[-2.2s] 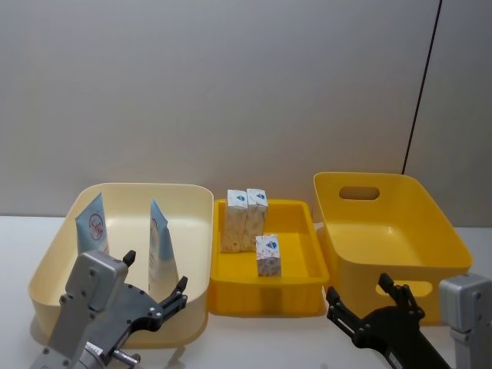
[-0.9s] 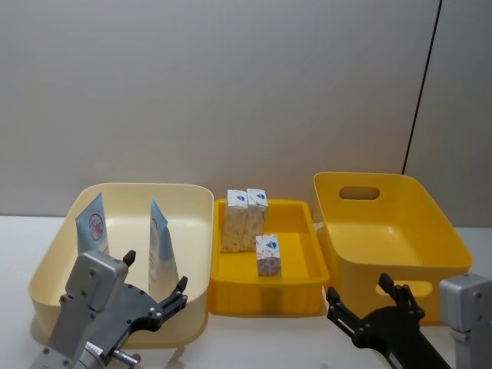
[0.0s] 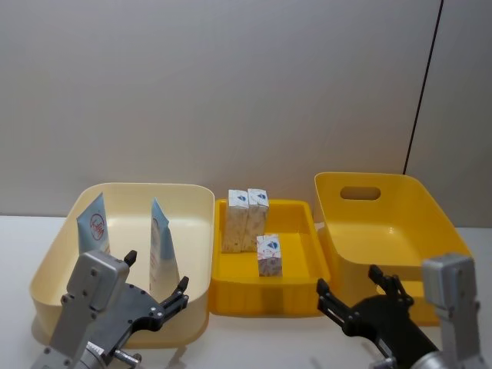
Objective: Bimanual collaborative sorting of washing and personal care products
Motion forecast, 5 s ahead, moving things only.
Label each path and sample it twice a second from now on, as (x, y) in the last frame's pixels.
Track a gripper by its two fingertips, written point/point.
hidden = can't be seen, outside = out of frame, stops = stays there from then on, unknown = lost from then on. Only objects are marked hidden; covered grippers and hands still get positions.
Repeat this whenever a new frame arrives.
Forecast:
robot's right gripper: (322, 284)/(372, 268) (299, 264)/(347, 249) (268, 254)/(315, 235) (260, 252)/(306, 234) (252, 255)/(298, 238) (249, 259)/(294, 244) (247, 255)/(292, 241) (249, 258)/(294, 245) (253, 257)/(289, 247) (262, 255)/(280, 250) (261, 255)/(280, 250)

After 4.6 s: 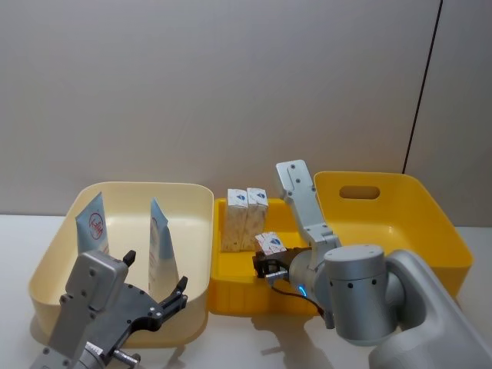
white patterned tissue pack: (272, 265) (272, 265) (272, 265) (277, 246) (284, 214) (292, 181) (329, 158) (376, 150) (379, 172) (380, 187) (381, 202)
robot's right gripper: (262, 255)/(280, 250) (261, 255)/(280, 250) (261, 255)/(280, 251) (261, 255)/(280, 251) (259, 242)/(278, 237) (265, 185)/(285, 181) (319, 128)/(340, 126) (369, 134)/(390, 132) (371, 158)/(391, 155) (373, 178)/(392, 177) (373, 187)/(392, 186)

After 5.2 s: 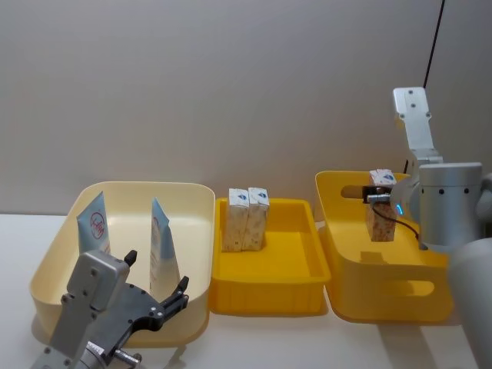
white patterned tissue pack: (381, 205) (378, 215) (365, 247) stops
robot's left gripper: (134, 252)/(183, 278) (134, 252)/(183, 278) (134, 252)/(183, 278) (139, 247)/(187, 274) (139, 239)/(185, 265) (138, 230)/(184, 256) (140, 228)/(184, 254) (142, 226)/(184, 252) (143, 223)/(185, 249) (150, 226)/(179, 244) (158, 231)/(171, 239)
robot's right gripper: (373, 189)/(392, 187) (372, 190)/(393, 188) (361, 192)/(404, 188) stops

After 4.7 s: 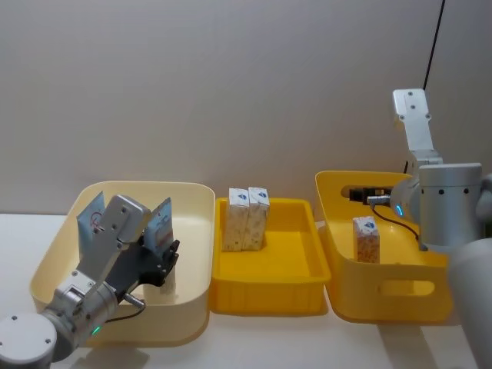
blue and white cleanser tube: (159, 252) (159, 252) (159, 251) (159, 251) (159, 251) (158, 246) (154, 231) (150, 216) (130, 173) (113, 151) (114, 145)
robot's left gripper: (154, 228)/(175, 241) (158, 231)/(170, 239) (158, 231)/(170, 239) (158, 232)/(170, 239) (158, 232)/(170, 239) (158, 232)/(170, 239) (158, 229)/(170, 236) (152, 193)/(164, 200) (127, 147)/(142, 153) (101, 126)/(117, 129) (95, 125)/(110, 126)
robot's right gripper: (359, 192)/(407, 188) (359, 192)/(407, 188) (359, 192)/(407, 188) (359, 192)/(407, 188) (359, 192)/(407, 188) (359, 192)/(407, 188) (359, 192)/(407, 188) (359, 192)/(407, 188) (357, 191)/(404, 186) (332, 176)/(378, 167) (295, 159)/(339, 144)

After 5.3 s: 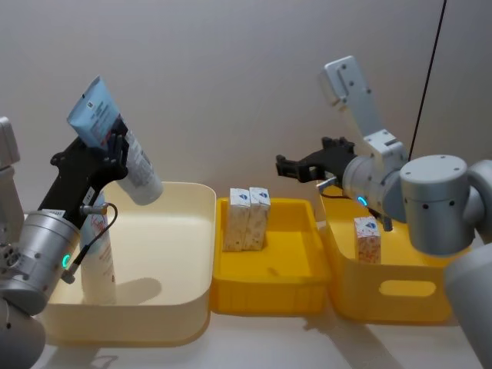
blue and white cleanser tube: (117, 143) (124, 137) (130, 135) (133, 139) (135, 143) (134, 145) (133, 148) (134, 150) (133, 152) stops
robot's left gripper: (101, 122)/(115, 122) (109, 116)/(123, 115) (116, 113)/(130, 113) (120, 119)/(134, 119) (122, 121)/(136, 121) (120, 124)/(134, 124) (120, 127)/(134, 127) (121, 128)/(134, 128) (121, 131)/(135, 131) (122, 134)/(136, 134) (123, 135)/(136, 135)
robot's right gripper: (280, 159)/(323, 140) (249, 178)/(287, 147) (224, 200)/(255, 162) (201, 191)/(234, 155) (181, 200)/(212, 166) (187, 218)/(214, 180) (188, 210)/(215, 171) (182, 221)/(206, 180) (175, 219)/(200, 179) (164, 216)/(189, 177) (148, 218)/(173, 177)

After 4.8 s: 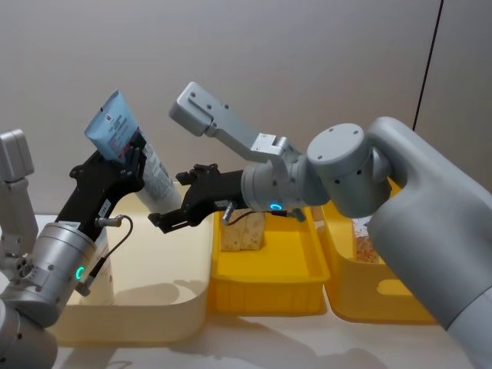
white patterned tissue pack: (366, 248) (366, 248) (366, 248) (366, 248) (366, 248) (366, 248) (366, 248) (366, 248) (366, 248) (366, 248) (398, 269)
blue and white cleanser tube: (133, 155) (132, 155) (131, 155) (130, 155) (129, 154) (135, 151) (168, 139) (227, 119) (293, 98) (335, 134) (397, 242)
robot's left gripper: (123, 134)/(136, 134) (123, 135)/(136, 135) (122, 135)/(136, 135) (122, 135)/(136, 135) (122, 135)/(136, 135) (112, 134)/(149, 134) (105, 134)/(154, 135) stops
robot's right gripper: (153, 219)/(178, 178) (144, 214)/(167, 176) (144, 207)/(160, 180) (143, 207)/(160, 180) (143, 206)/(159, 179) (144, 206)/(160, 179) (176, 191)/(193, 166) (232, 168)/(251, 146) (301, 147)/(323, 127) (355, 155)/(378, 140) (369, 180)/(391, 168)

